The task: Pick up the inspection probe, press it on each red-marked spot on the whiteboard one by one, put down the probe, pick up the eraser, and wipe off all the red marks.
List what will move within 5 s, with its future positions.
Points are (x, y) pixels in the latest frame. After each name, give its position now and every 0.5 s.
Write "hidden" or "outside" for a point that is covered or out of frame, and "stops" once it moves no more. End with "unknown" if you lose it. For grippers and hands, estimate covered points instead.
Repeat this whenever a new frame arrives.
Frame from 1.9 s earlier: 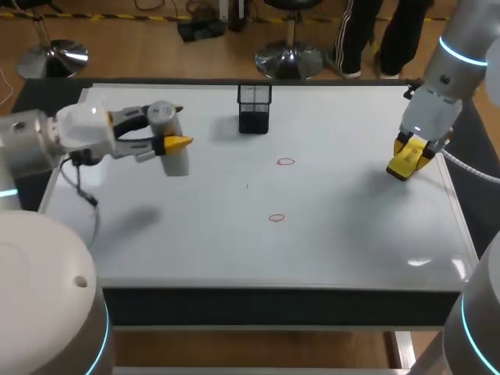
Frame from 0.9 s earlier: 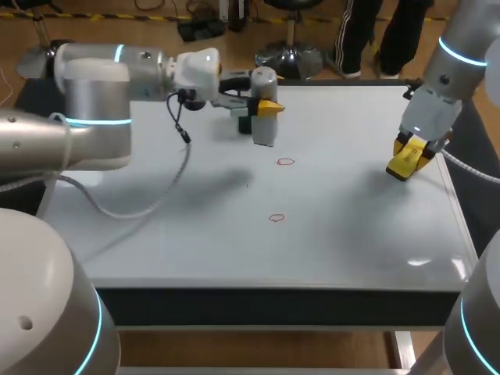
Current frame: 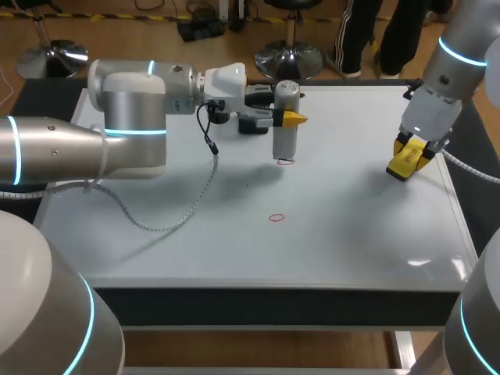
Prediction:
silver inspection probe: (285, 121) (287, 126) (284, 125) (285, 127) (285, 129) (285, 112) (284, 96) (284, 74) (288, 47) (295, 33) (298, 30)
robot's left gripper: (299, 104) (300, 108) (297, 108) (298, 110) (299, 112) (298, 112) (300, 100) (297, 57) (303, 27) (310, 14) (312, 13)

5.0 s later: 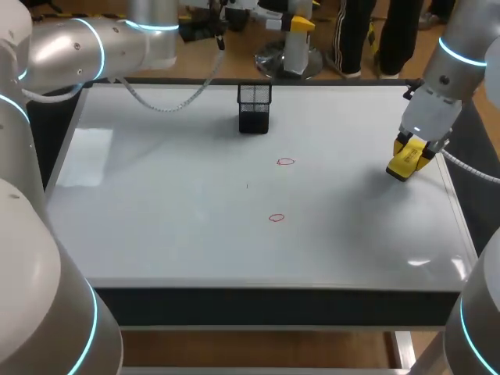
yellow whiteboard eraser: (407, 159) (407, 159) (362, 159) (322, 163) (291, 166) (277, 163) (274, 165) (286, 163) (308, 162) (329, 151) (365, 155)
robot's right gripper: (410, 160) (409, 160) (364, 159) (323, 163) (292, 165) (275, 163) (275, 166) (287, 165) (309, 163) (330, 150) (366, 154)

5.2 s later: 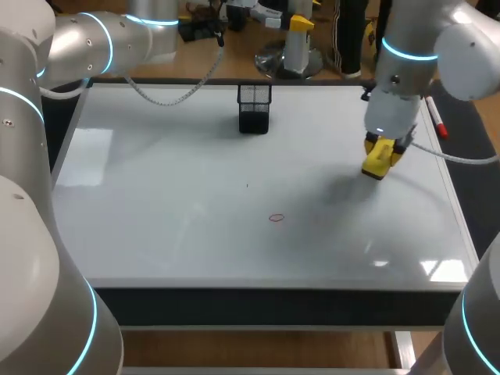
silver inspection probe: (298, 30) (298, 30) (298, 30) (303, 35) (311, 45) (315, 70) (313, 107) (303, 142) (295, 164) (289, 176) (283, 182)
yellow whiteboard eraser: (380, 157) (396, 160) stops
robot's left gripper: (312, 13) (312, 13) (312, 13) (312, 15) (323, 23) (334, 52) (327, 95) (321, 134) (311, 155) (305, 164) (299, 170)
robot's right gripper: (382, 156) (400, 161) stops

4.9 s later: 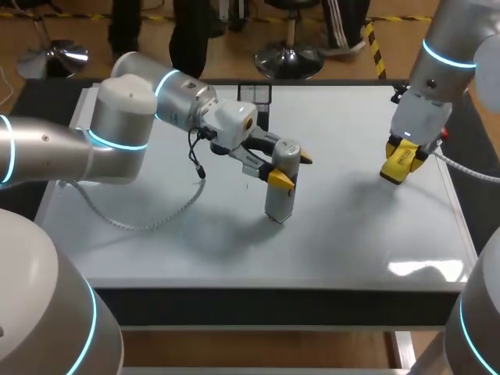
silver inspection probe: (283, 181) (282, 184) (281, 186) (281, 186) (279, 183) (263, 168) (228, 153) (194, 139) (177, 127) (178, 122) (178, 122)
yellow whiteboard eraser: (399, 162) (399, 162) (399, 162) (399, 162) (399, 162) (399, 162) (399, 162) (399, 162) (399, 162) (399, 162) (390, 170)
robot's left gripper: (299, 169) (298, 173) (297, 175) (297, 175) (297, 175) (280, 156) (243, 140) (205, 123) (184, 113) (187, 109) (187, 109)

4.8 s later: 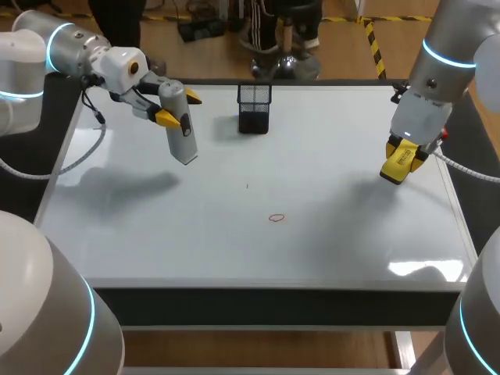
yellow whiteboard eraser: (399, 162) (376, 182) (347, 199) (309, 210) (271, 221) (267, 221) (285, 215) (303, 209) (318, 192) (327, 182) (326, 176)
robot's right gripper: (403, 161) (388, 175) (345, 209) (297, 227) (263, 228) (258, 224) (276, 218) (303, 211) (318, 196) (329, 181) (329, 180)

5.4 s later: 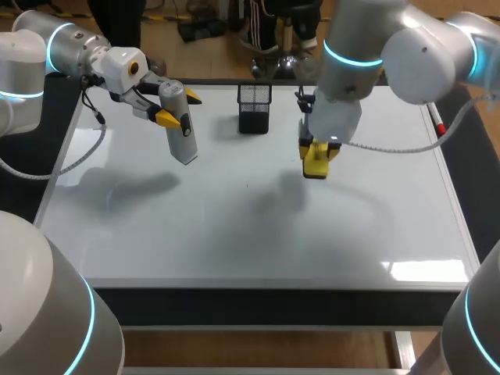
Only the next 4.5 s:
yellow whiteboard eraser: (316, 156) (307, 133) (305, 120) stops
robot's right gripper: (318, 157) (305, 132) (306, 118) (307, 116) (308, 116) (308, 118) (319, 112) (337, 105) (359, 90) (367, 77)

